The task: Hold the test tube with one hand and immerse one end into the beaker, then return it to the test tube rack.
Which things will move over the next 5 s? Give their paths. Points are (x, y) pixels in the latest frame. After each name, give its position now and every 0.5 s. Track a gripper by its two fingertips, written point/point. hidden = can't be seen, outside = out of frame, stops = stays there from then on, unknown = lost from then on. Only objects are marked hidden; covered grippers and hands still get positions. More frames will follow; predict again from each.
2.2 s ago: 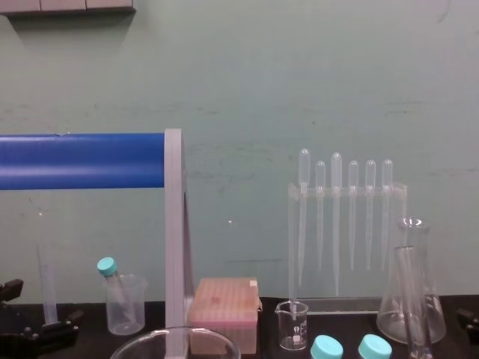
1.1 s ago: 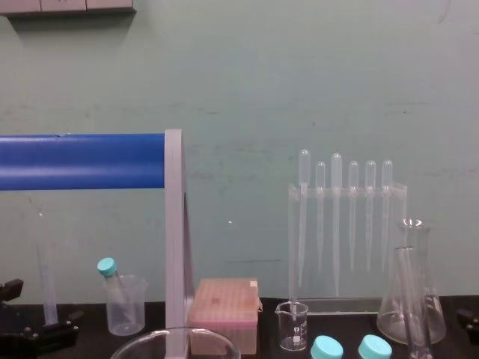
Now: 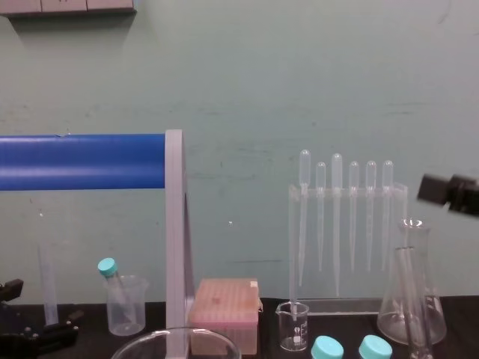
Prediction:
glass test tube: (419, 349) (419, 349) (419, 349) (419, 349) (419, 349) (420, 348) (425, 344) (420, 290) (381, 222) (336, 214) (337, 214)
right gripper: (423, 188)/(455, 186) (392, 256)/(426, 247) (380, 279)/(422, 268) (377, 284)/(422, 272) (379, 283)/(418, 272) (387, 279)/(405, 273) (392, 274)/(402, 269) (394, 215)/(405, 213) (364, 143)/(375, 142) (317, 138)/(329, 135) (318, 138)/(329, 135)

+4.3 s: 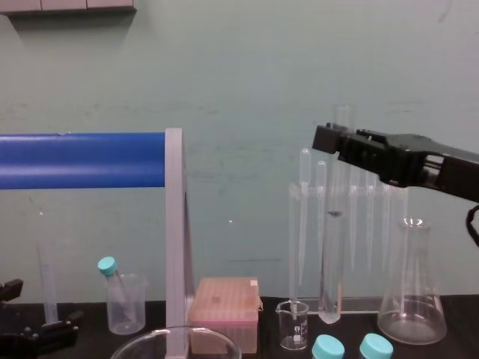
glass test tube: (336, 214) (337, 214) (337, 214) (338, 214) (305, 172) (250, 130) (204, 198) (186, 252) (168, 306) (168, 326) (169, 327)
right gripper: (317, 138)/(329, 135) (318, 138)/(329, 135) (318, 138)/(329, 135) (318, 138)/(329, 135) (291, 82)/(303, 80) (240, 23)/(254, 22) (180, 98)/(195, 97) (155, 162)/(172, 158) (130, 226)/(149, 218) (129, 249)/(149, 241) (130, 251)/(150, 242)

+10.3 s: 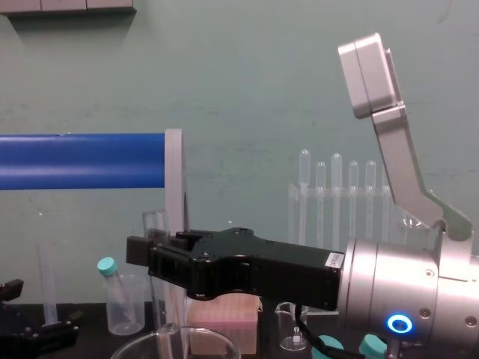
glass test tube: (169, 325) (169, 325) (169, 325) (169, 325) (162, 282) (210, 102) (393, 114) (469, 196) (463, 230) (452, 253) (441, 277)
right gripper: (130, 249)/(150, 240) (130, 249)/(150, 240) (130, 249)/(150, 240) (130, 249)/(150, 240) (127, 201)/(146, 196) (188, 7)/(203, 9) (376, 15)/(384, 18) (463, 94)/(467, 95) (442, 137)/(451, 137) (426, 165)/(437, 165) (414, 193)/(426, 191)

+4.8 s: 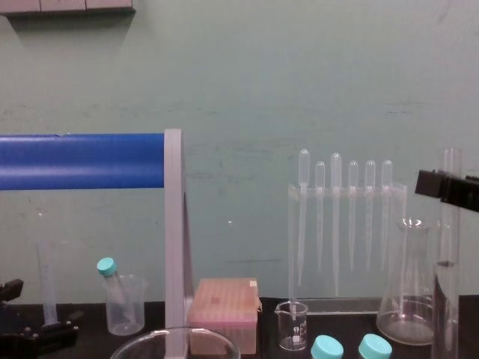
glass test tube: (446, 268) (434, 290) (420, 316) (419, 339) (420, 343) (418, 345) (416, 346) stops
right gripper: (420, 182)/(432, 181) (406, 209)/(418, 207) (388, 241)/(401, 237) (384, 268)/(397, 263) (385, 273)/(397, 268) (379, 269)/(399, 262) (373, 264)/(402, 254) (367, 260)/(404, 246) (397, 105)/(445, 99) (457, 214)/(478, 206) (445, 245)/(478, 236)

